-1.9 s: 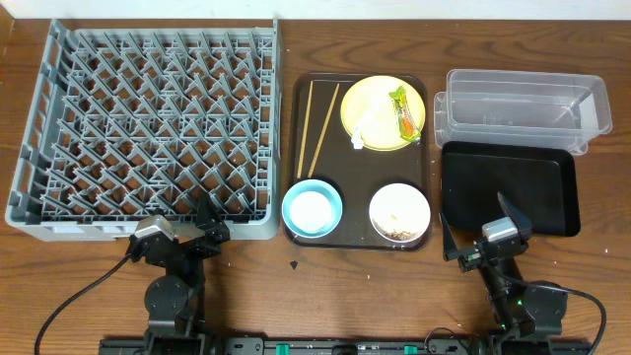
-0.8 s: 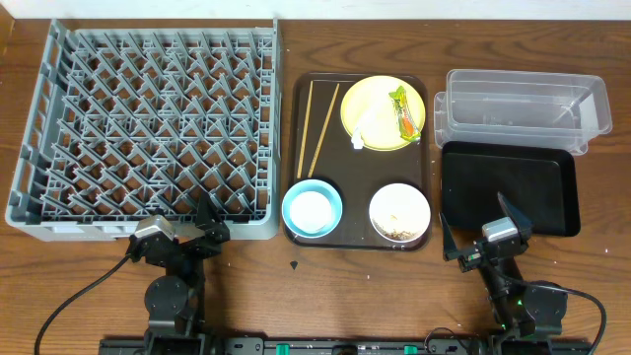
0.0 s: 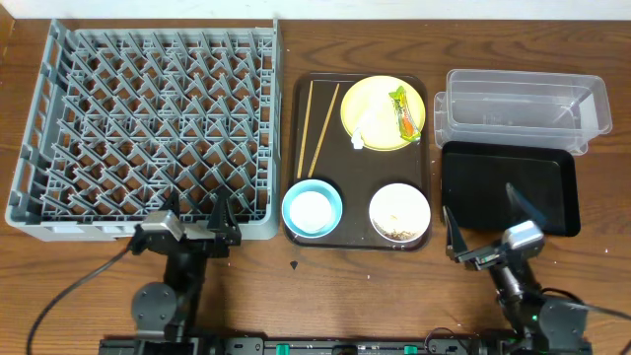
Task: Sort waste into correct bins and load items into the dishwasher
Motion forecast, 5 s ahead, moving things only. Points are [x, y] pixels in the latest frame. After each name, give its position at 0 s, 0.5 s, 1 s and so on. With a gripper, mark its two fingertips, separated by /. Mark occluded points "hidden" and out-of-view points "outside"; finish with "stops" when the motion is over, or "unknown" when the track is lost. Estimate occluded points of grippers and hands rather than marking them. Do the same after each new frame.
white paper napkin: [364, 123] [364, 123] [364, 123] [364, 123] [385, 120] [436, 111] [483, 118] [498, 131] stops
green and orange snack wrapper: [404, 113] [404, 113] [404, 113] [404, 113] hidden hidden [404, 113] [404, 113] [404, 113] [420, 113] [447, 111]
robot's left gripper: [176, 194]/[223, 191] [166, 179]/[221, 171] [171, 177]/[225, 169] [186, 177]/[238, 173] stops
robot's right gripper: [447, 205]/[505, 185] [449, 158]/[500, 147] [402, 106]/[442, 106] [366, 97]/[399, 103] [375, 114]/[379, 115] [412, 76]/[412, 76] [504, 100]/[508, 106] [450, 67]/[474, 80] [381, 100]/[411, 97] [400, 119]/[400, 119] [488, 76]/[488, 76]

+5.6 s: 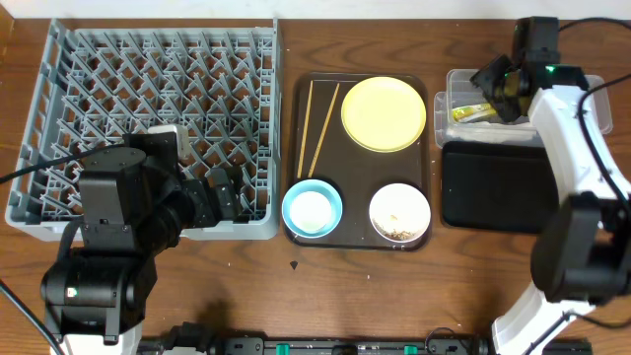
white cup: [311, 210] [311, 210] [311, 211] [316, 215] [334, 172] [318, 168] [307, 181] [303, 186] [277, 186] [223, 186] hidden
robot's left gripper: [186, 177]/[238, 173] [187, 183]/[239, 178] [180, 185]/[232, 177] [176, 188]/[229, 179] [195, 178]/[244, 171] [263, 169]/[294, 176] [287, 179]/[303, 199] [292, 186]/[301, 201] [278, 183]/[296, 193] [164, 212]/[200, 196] [125, 210]/[155, 187]
robot's right gripper: [482, 79]/[500, 101] [419, 102]/[449, 109] [332, 190]/[355, 178] [330, 209]/[333, 208] [352, 171]/[352, 171] [330, 149]/[330, 149] [314, 164]/[314, 164] [309, 175]/[307, 162] [333, 161]/[334, 124] [343, 168]/[373, 156] [330, 183]/[367, 163]

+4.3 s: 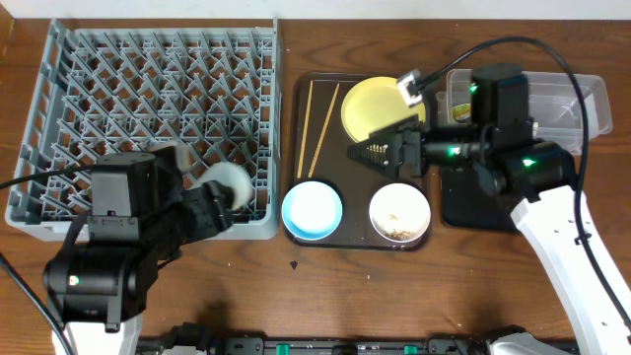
white cup: [223, 186] hidden [161, 204] [166, 204] hidden hidden hidden hidden hidden hidden hidden
white bowl: [399, 212] [399, 212] [399, 212] [399, 212] [399, 212] [399, 212] [420, 183] [464, 171] [493, 169] [498, 173] [497, 177]
rice and food scraps: [398, 221] [398, 221] [398, 221] [398, 221] [398, 221] [398, 221] [422, 192] [470, 192] [499, 202] stops
robot's left gripper: [200, 202]/[235, 194] [124, 212]/[156, 188] [129, 212]/[165, 184] [151, 189]/[189, 166] [181, 187]/[231, 188] [185, 190]/[233, 189] stops
robot's right gripper: [350, 149]/[369, 137] [329, 183]/[366, 163] [330, 182]/[368, 163] [344, 182]/[380, 172] [357, 205]/[385, 204] [371, 219]/[372, 219] [381, 186]/[381, 186] [459, 159]/[459, 159] [494, 165]/[494, 165] stops

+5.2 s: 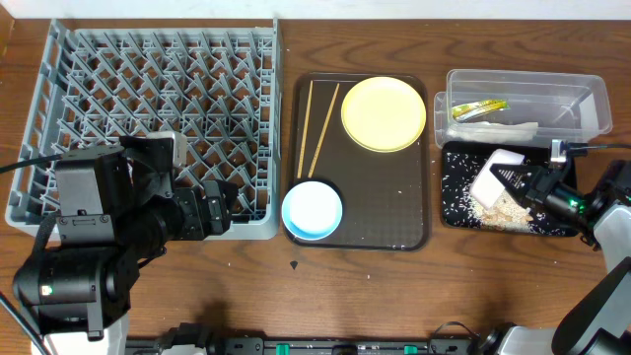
white bowl: [496, 178] [495, 179] [494, 180] [482, 180] [470, 179] [392, 182] [383, 194] [385, 188] stops
wooden chopstick: [323, 130] [323, 130] [323, 130] [323, 130] [323, 130] [323, 130] [323, 130] [323, 130] [323, 130] [320, 121] [314, 107]
robot's left gripper: [186, 192]/[234, 191] [186, 192]/[234, 191] [186, 192]/[234, 191] [186, 192]/[234, 191] [185, 190]/[234, 189] [185, 185]/[233, 184] [188, 179]/[235, 177] [254, 135]/[296, 142] [303, 128]/[328, 136] [317, 141]/[332, 147] [322, 146]/[323, 147]
robot's right gripper: [493, 167]/[493, 167] [492, 166]/[492, 166] [490, 169]/[490, 169] [492, 165]/[492, 165] [469, 173]/[469, 173] [373, 193]/[373, 193] [359, 206]/[381, 198] [396, 142]/[427, 141] [406, 153]/[437, 154] stops

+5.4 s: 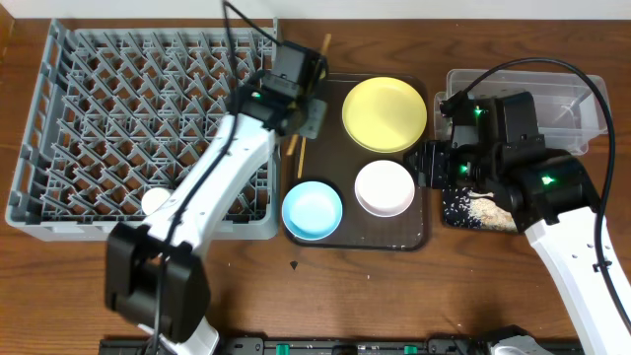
wooden chopstick: [309, 95] [308, 130] [322, 128] [336, 125] [344, 130] stops
wooden chopstick: [305, 129] [305, 129] [305, 129] [305, 129] [312, 132] [299, 118] [277, 113] [258, 127] hidden [263, 126] [263, 126]
robot's left gripper: [297, 112]/[300, 113] [254, 124]/[258, 124] [302, 110]/[325, 111] [300, 129]/[318, 132] [309, 138]/[313, 139] [307, 143]/[308, 143] [259, 108]/[261, 108] [252, 134]/[262, 135] [291, 116]/[306, 118] [336, 147]/[350, 148] [335, 156]/[347, 157]

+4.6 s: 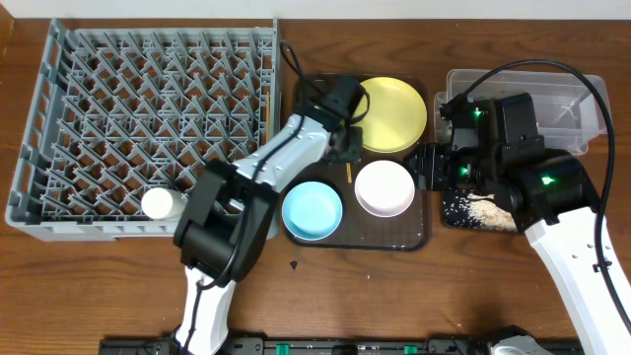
white bowl: [385, 188] [385, 188] [385, 188] [385, 188] [385, 188] [385, 188] [385, 188] [362, 169] [333, 146] [305, 122] [220, 112]
wooden chopstick: [345, 132] [340, 133] [331, 131] [299, 96] [268, 108] [265, 138] [266, 144] stops
robot's left gripper: [339, 150]/[353, 151] [330, 155]/[340, 156] [327, 154]/[329, 154] [300, 129]/[302, 129] [257, 120]/[259, 120] [254, 134]/[264, 134] [313, 144]/[333, 147] [349, 169]/[370, 175] [358, 189]/[359, 189] [257, 119]/[259, 119] [167, 106]/[168, 106]
robot's right gripper: [407, 162]/[435, 162] [407, 162]/[435, 163] [407, 163]/[435, 164] [407, 163]/[435, 164] [407, 163]/[435, 163] [407, 163]/[435, 163] [414, 159]/[444, 162] [431, 160]/[464, 167] stops

